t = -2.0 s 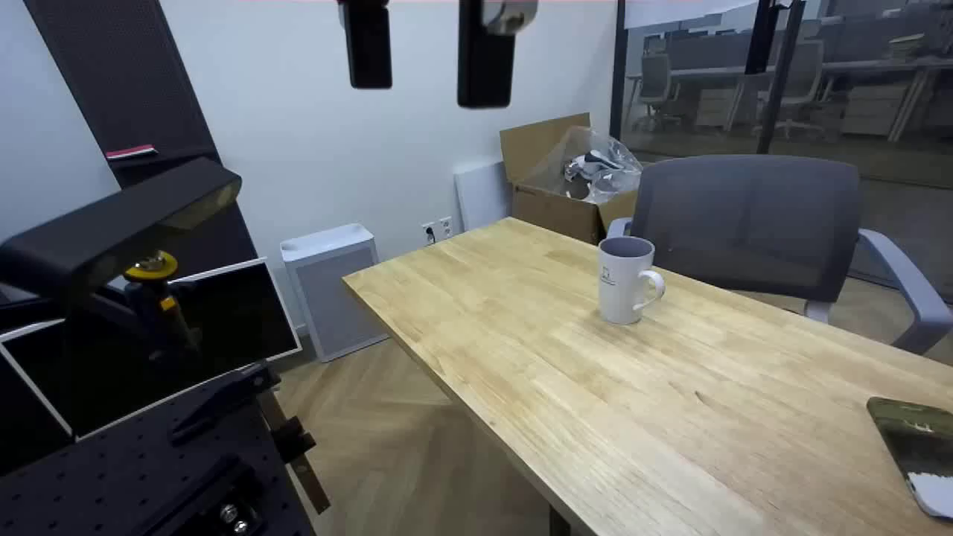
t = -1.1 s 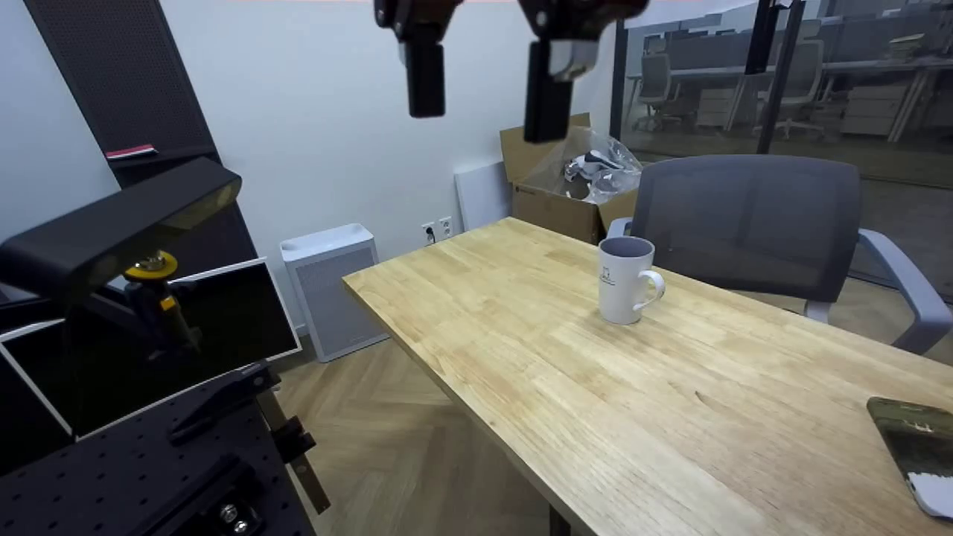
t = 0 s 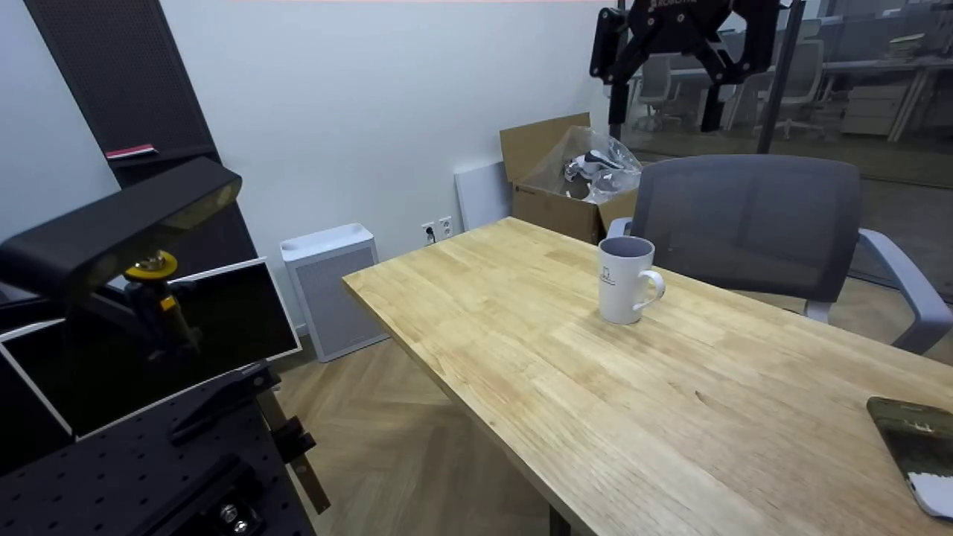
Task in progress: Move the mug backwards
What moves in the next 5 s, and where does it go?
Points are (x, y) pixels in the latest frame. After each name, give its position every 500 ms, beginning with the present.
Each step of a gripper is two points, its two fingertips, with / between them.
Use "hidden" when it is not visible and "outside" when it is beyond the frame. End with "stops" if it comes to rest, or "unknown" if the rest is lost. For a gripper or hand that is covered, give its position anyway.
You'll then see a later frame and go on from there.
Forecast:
black two-finger gripper: (615, 122)/(709, 131) (594, 132)/(668, 138) (594, 132)/(665, 138) (595, 131)/(664, 137) (594, 139)/(662, 146) (589, 165)/(653, 175) (585, 186)/(645, 195) (572, 196)/(628, 201) (570, 204)/(627, 208) (576, 217)/(632, 223) (577, 227)/(631, 234)

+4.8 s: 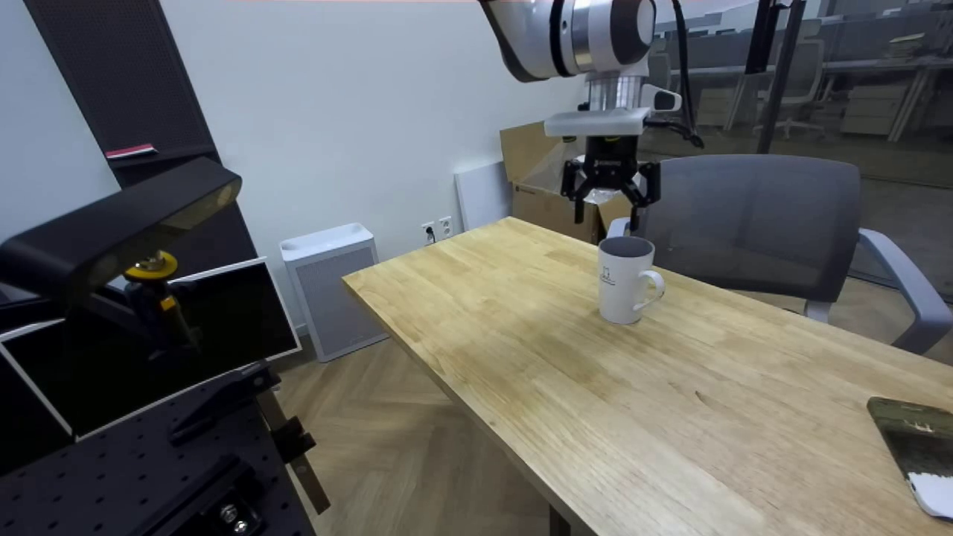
white mug with logo: (627, 280) (627, 280) (627, 280) (627, 280) (627, 280) (627, 280) (631, 280) (635, 278) (644, 263) (660, 236) (655, 221)
black two-finger gripper: (578, 223)/(633, 229) (575, 233)/(629, 240) (572, 240)/(625, 249) (575, 245)/(628, 253) (577, 252)/(630, 259) (586, 263)/(623, 266) (597, 267)/(608, 268) (601, 265)/(609, 265) (611, 249)/(619, 249) (626, 225)/(633, 225) (619, 210)/(626, 210)

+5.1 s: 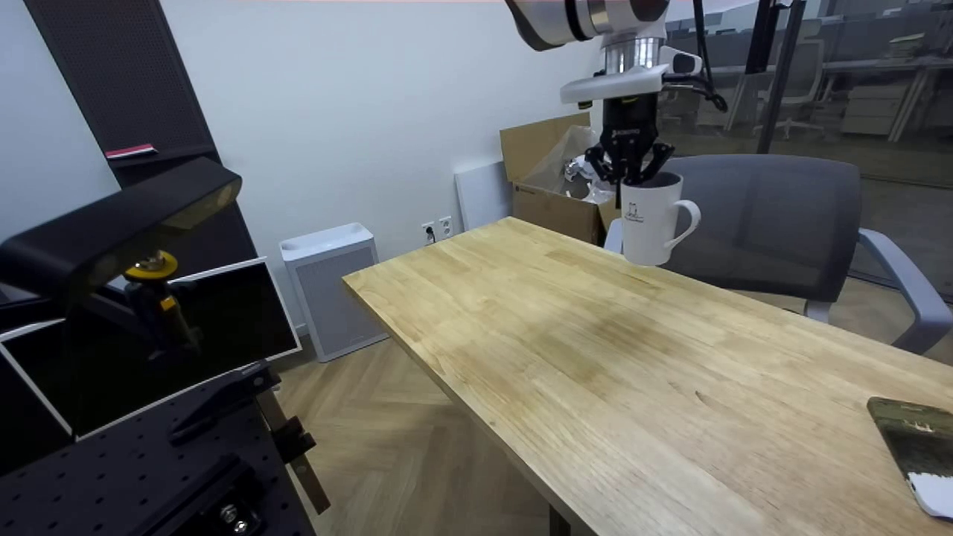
white mug with logo: (654, 219) (621, 237) (593, 268) (572, 292) (562, 310) (563, 321) (569, 329) (576, 337) stops
black two-finger gripper: (618, 208)/(625, 208) (585, 225)/(592, 225) (555, 253)/(563, 255) (535, 274)/(544, 275) (524, 290)/(533, 292) (526, 301)/(535, 303) (533, 309)/(542, 311) (539, 317)/(548, 318) (543, 321)/(558, 324) (540, 318)/(575, 326) (538, 298)/(594, 308)

